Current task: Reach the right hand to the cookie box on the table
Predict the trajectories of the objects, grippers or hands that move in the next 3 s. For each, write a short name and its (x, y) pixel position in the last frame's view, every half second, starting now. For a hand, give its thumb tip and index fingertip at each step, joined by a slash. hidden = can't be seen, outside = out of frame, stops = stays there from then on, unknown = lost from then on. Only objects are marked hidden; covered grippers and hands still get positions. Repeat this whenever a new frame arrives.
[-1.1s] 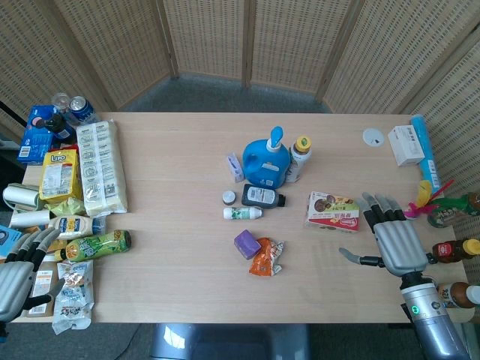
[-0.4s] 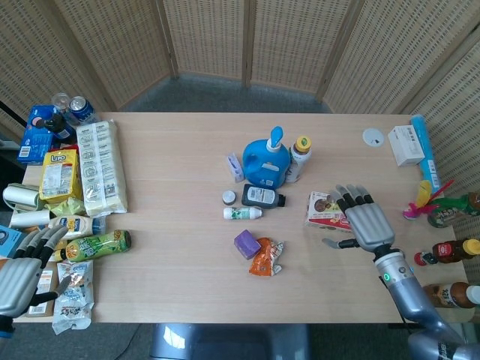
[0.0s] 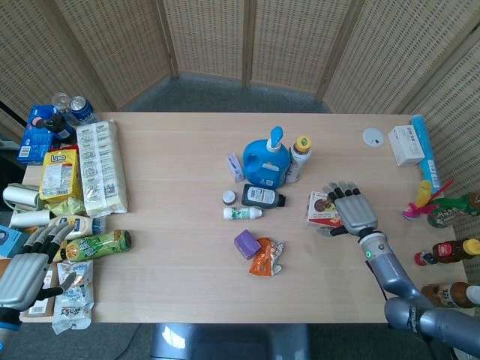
red and white cookie box: (333, 211) (333, 211) (333, 211) (333, 211) (331, 209) (329, 205) (331, 200)
right robot hand: (318, 230)/(324, 187) (322, 227)/(331, 187) (325, 227)/(335, 189) (327, 227)/(337, 190) (329, 229)/(335, 189) (334, 228)/(333, 183) (336, 223)/(335, 175)

